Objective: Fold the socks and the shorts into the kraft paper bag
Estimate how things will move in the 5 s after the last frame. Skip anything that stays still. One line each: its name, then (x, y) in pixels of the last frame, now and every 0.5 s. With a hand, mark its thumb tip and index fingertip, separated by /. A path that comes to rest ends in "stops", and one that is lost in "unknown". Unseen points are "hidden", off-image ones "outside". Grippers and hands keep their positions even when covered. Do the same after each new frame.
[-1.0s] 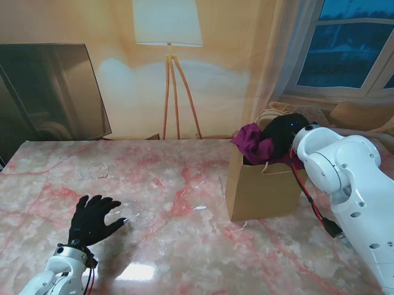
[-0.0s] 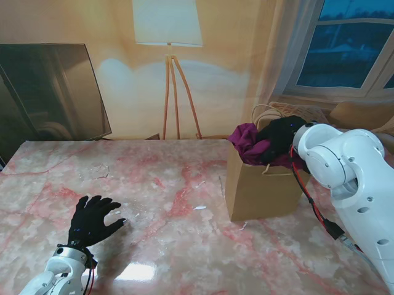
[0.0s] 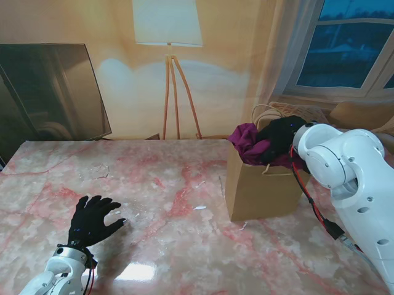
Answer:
purple shorts: (266, 147) (267, 150) (268, 153) (271, 162) hidden hidden hidden hidden hidden hidden hidden
left robot hand: (125, 221)/(119, 204) (125, 221)/(120, 205) (125, 221)/(120, 205) (125, 221)/(120, 205) (126, 221)/(121, 205) (129, 217)/(124, 198) (137, 215)/(130, 192) (147, 217)/(140, 192) (157, 226)/(151, 199) (162, 234)/(156, 205) (163, 234)/(157, 206)
right robot hand: (261, 161)/(254, 141) (259, 157)/(251, 145) (257, 153)/(250, 146) (255, 149)/(252, 139) (255, 145)/(255, 135) (256, 157)/(256, 141) (246, 189)/(245, 162) (232, 220)/(229, 187) (226, 229)/(223, 200) (225, 231)/(223, 201) (225, 233)/(223, 204)

